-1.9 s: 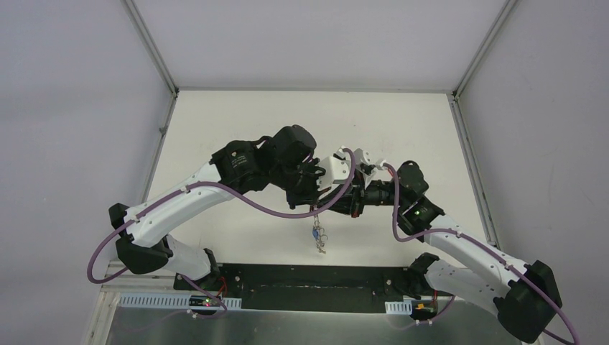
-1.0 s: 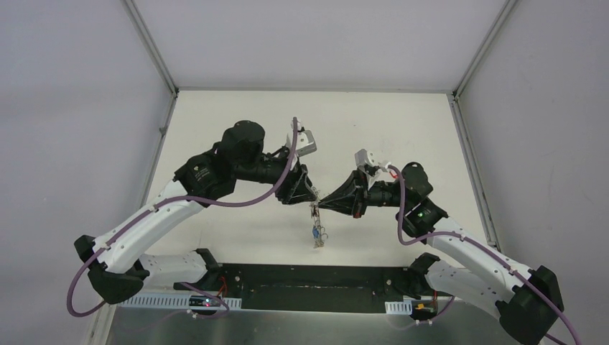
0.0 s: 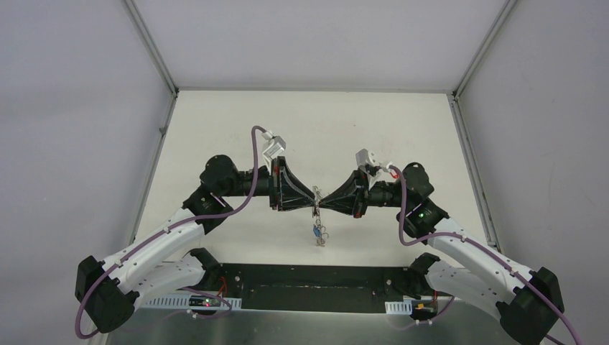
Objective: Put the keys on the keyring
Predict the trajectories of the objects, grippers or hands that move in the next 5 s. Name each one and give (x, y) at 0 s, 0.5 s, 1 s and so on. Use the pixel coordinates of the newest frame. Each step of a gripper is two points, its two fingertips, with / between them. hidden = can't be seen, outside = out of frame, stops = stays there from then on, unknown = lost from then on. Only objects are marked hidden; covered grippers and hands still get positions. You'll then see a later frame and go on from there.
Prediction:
robot's right gripper: (319, 203)/(319, 203) (319, 202)/(319, 202) (319, 201)/(319, 201) (319, 201)/(319, 201) (319, 199)/(319, 199) (319, 200)/(319, 200) (321, 206)/(322, 190) (317, 202)/(317, 193) (314, 203)/(314, 197) (311, 206)/(310, 202) (310, 207)/(310, 206)

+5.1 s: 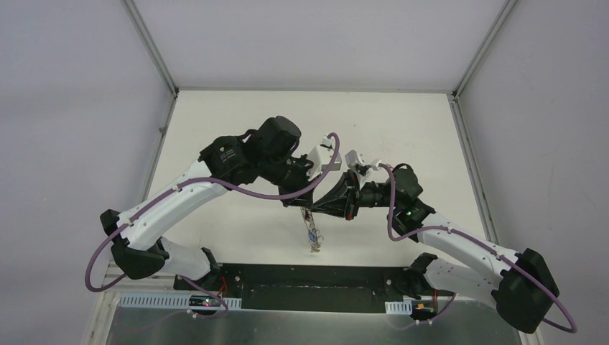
robot's left gripper: (318, 203)/(318, 203) (301, 195)/(304, 208) (301, 202)/(303, 214) (310, 203)/(311, 211) (311, 208)/(311, 208) (311, 203)/(311, 203) (307, 198)/(307, 198) (302, 204)/(302, 204) (301, 208)/(301, 208) (300, 207)/(300, 208) (285, 198)/(289, 214)
robot's right gripper: (310, 207)/(310, 207) (311, 207)/(311, 207) (311, 207)/(311, 207) (311, 207)/(311, 207) (311, 208)/(311, 208) (312, 208)/(312, 205) (314, 210)/(313, 196) (305, 211)/(304, 203) (297, 208)/(296, 206) stops

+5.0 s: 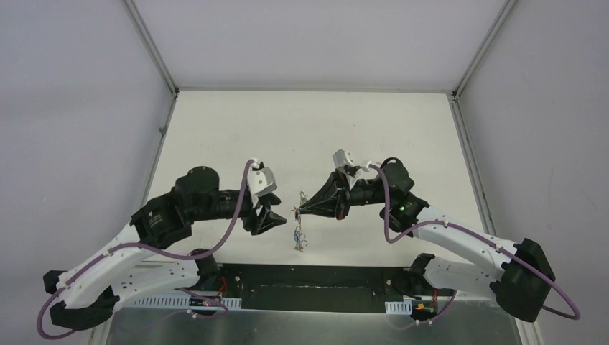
robot's left gripper: (285, 199)/(289, 215) (290, 199)/(292, 212) (296, 208)/(296, 208) (297, 210)/(297, 210) (296, 216)/(296, 216) (295, 212)/(295, 217) (297, 203)/(298, 214) (305, 209)/(305, 209) (302, 208)/(302, 208) (300, 202)/(300, 202) (297, 202)/(297, 202)

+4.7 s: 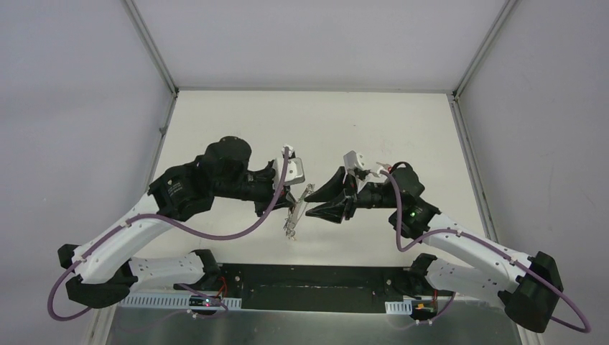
large metal keyring with tagged keys: (298, 212) (292, 218) (294, 222) (294, 219) (295, 222) (296, 225) stops
robot's left gripper: (299, 199)/(299, 199) (296, 203)/(296, 203) (297, 210)/(297, 210) (297, 211)/(297, 211) (290, 206)/(289, 223) (286, 210)/(287, 226) (293, 212)/(293, 215) (295, 219)/(295, 219) (293, 213)/(293, 223) (291, 203)/(293, 220) (296, 203)/(296, 214)
robot's right gripper: (305, 211)/(304, 200) (300, 209)/(300, 202) (295, 209)/(295, 206) (293, 212)/(293, 211) (293, 215)/(293, 215) (295, 216)/(295, 216) stops

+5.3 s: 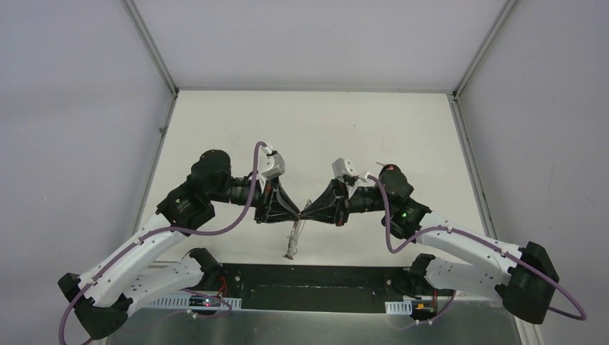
large metal keyring with tagged keys: (299, 228) (299, 228) (299, 227) (300, 228) (296, 224) (289, 216) (285, 220) (301, 226) stops
robot's left gripper: (302, 211)/(302, 213) (301, 212)/(301, 213) (300, 213)/(300, 215) (300, 213)/(300, 213) (299, 207)/(299, 207) (291, 199)/(291, 199) (294, 209)/(294, 209) (315, 201)/(315, 201) (315, 179)/(324, 194) (279, 188)/(302, 198) (277, 221)/(299, 222)
robot's right gripper: (299, 215)/(299, 215) (299, 214)/(299, 214) (299, 214)/(299, 214) (299, 214)/(299, 214) (300, 217)/(299, 205) (303, 218)/(304, 198) (310, 217)/(315, 195) (321, 211)/(333, 192) (328, 208)/(348, 200) (333, 207)/(355, 206) (318, 224)/(337, 224)

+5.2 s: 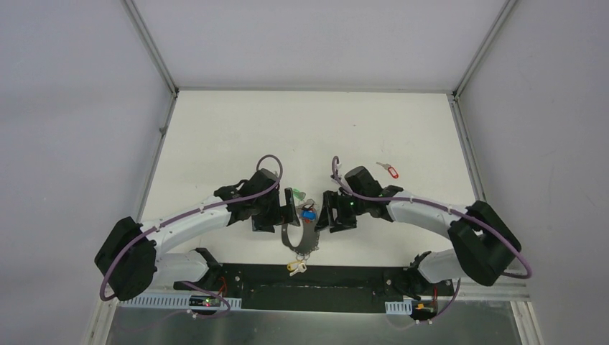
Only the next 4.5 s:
large metal keyring with tagged keys: (301, 230) (301, 230) (301, 230) (299, 230) (298, 220) (297, 204) (295, 189) stops
robot's left gripper: (278, 226)/(300, 224) (277, 220)/(296, 219) (274, 229)/(292, 226) (274, 232)/(293, 228) (272, 228)/(290, 225) (273, 229)/(288, 226) (273, 208)/(285, 210) (286, 200)/(292, 200) (288, 202)/(291, 202) (290, 205)/(294, 205)
robot's right gripper: (315, 229)/(329, 230) (300, 210)/(301, 210) (307, 201)/(315, 202) (317, 230)/(324, 232) (302, 203)/(303, 203) (311, 205)/(319, 207) (318, 217)/(326, 218) (321, 224)/(329, 226) stops

